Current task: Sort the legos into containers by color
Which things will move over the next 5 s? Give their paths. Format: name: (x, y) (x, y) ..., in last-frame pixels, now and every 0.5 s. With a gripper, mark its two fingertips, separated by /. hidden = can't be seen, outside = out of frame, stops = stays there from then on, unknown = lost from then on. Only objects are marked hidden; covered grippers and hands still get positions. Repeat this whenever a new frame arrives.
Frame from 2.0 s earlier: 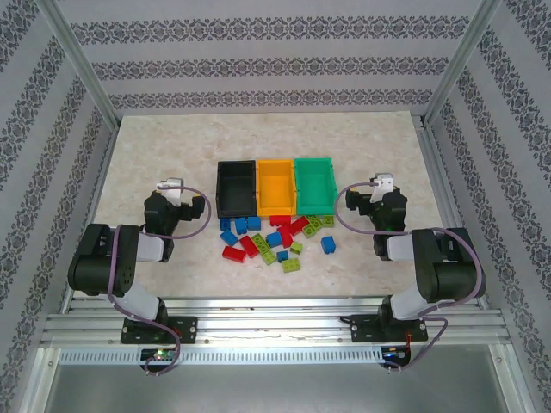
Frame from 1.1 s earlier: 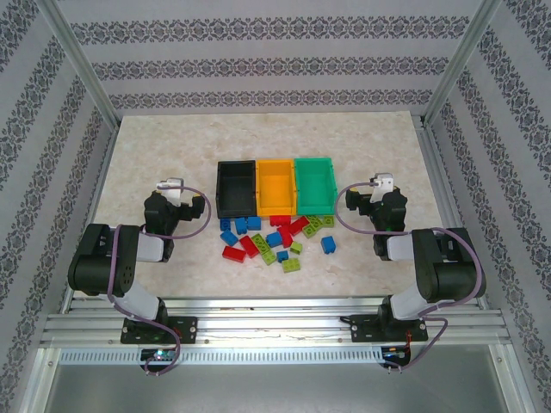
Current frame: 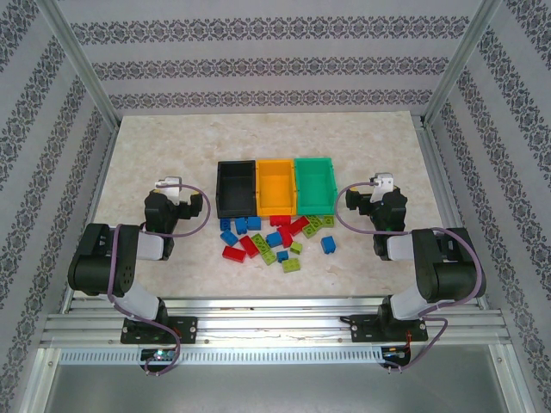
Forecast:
red lego brick: (233, 254) (233, 254) (233, 254) (233, 254) (233, 254) (233, 254) hidden (232, 256) (230, 235) (226, 208) (239, 194)
robot's left gripper: (166, 190)/(195, 192) (166, 190)/(195, 192) (158, 182)/(189, 182) (169, 196)/(195, 188) (217, 258)/(242, 253) (219, 259)/(242, 250) (223, 263)/(242, 248) (218, 264)/(234, 248) (220, 260)/(228, 252) (215, 215)/(223, 208) (216, 190)/(232, 180)
robot's right gripper: (353, 187)/(382, 186) (354, 186)/(384, 186) (356, 178)/(388, 179) (315, 197)/(340, 195) (309, 207)/(335, 205) (312, 205)/(339, 203) stops

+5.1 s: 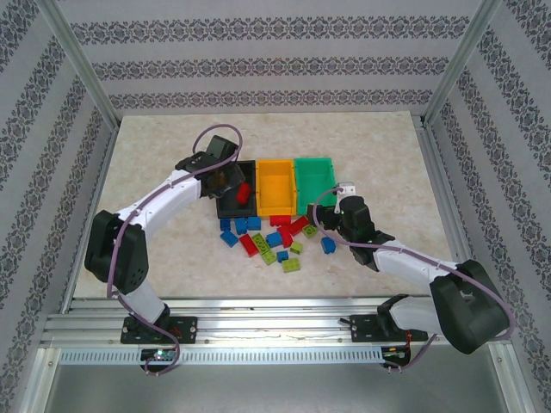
blue lego brick: (274, 239) (274, 239) hidden hidden hidden hidden hidden (311, 176) stops
robot's left gripper: (218, 187)/(235, 177) (204, 169)/(222, 162) (203, 182)/(218, 174) (205, 177)/(220, 170) stops
robot's right gripper: (312, 205)/(340, 203) (299, 217)/(322, 213) (281, 248)/(300, 241) (266, 241)/(285, 234) (266, 237)/(277, 232) (284, 206)/(296, 203) (306, 189)/(322, 188) (314, 226)/(331, 222) (321, 234)/(339, 232) (323, 224)/(339, 224) (320, 221)/(333, 221)

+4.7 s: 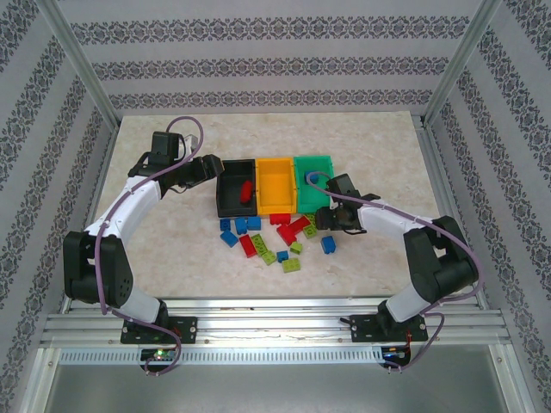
robot's right gripper: (321, 222)/(336, 221) (321, 221)/(334, 221) (322, 224)/(335, 223) (321, 221)/(330, 221) (304, 211)/(314, 209) (276, 195)/(291, 192) (293, 230)/(308, 226) (272, 236)/(286, 230) (270, 243)/(283, 235) (275, 242)/(288, 234) (276, 243)/(285, 237)

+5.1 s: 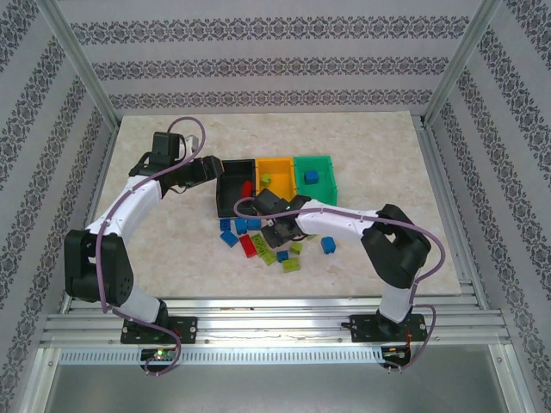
blue lego brick: (254, 223) (254, 223) (254, 223) hidden hidden hidden hidden hidden hidden hidden (313, 184)
robot's right gripper: (273, 238)/(283, 233) (239, 186)/(252, 181) (248, 217)/(261, 211) (255, 234)/(270, 226) (248, 225)/(265, 220) (245, 221)/(260, 218) (254, 223)/(267, 220) (254, 225)/(264, 223) (269, 205)/(280, 204) (306, 182)/(321, 183) (315, 224)/(331, 222)

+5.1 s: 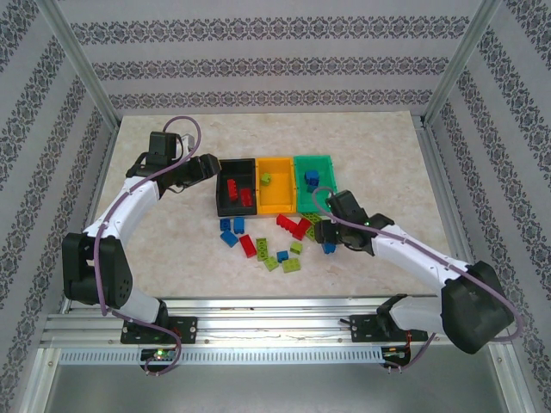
blue lego brick: (328, 244) hidden hidden hidden hidden hidden hidden (320, 196) stops
robot's right gripper: (319, 231)/(336, 230) (323, 250)/(336, 249) (324, 231)/(333, 230) (319, 189)/(331, 189) (303, 202)/(317, 200) (278, 247)/(291, 240) (278, 258)/(291, 251) (271, 256)/(283, 250) (274, 253)/(284, 248) (276, 241)/(288, 236) (272, 252)/(285, 246)

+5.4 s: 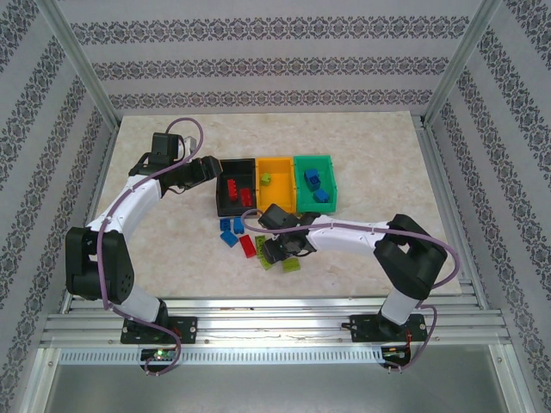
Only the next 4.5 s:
robot's left gripper: (203, 176)/(218, 169) (203, 176)/(218, 169) (203, 176)/(218, 169) (203, 176)/(218, 169) (205, 181)/(220, 174) (212, 205)/(226, 198) (228, 225)/(245, 224) (231, 221)/(247, 223) (230, 224)/(246, 227) (232, 228)/(246, 231)
robot's right gripper: (270, 254)/(283, 248) (272, 254)/(281, 250) (295, 210)/(305, 209) (303, 183)/(318, 182) (302, 217)/(317, 214) (300, 211)/(313, 208) stops

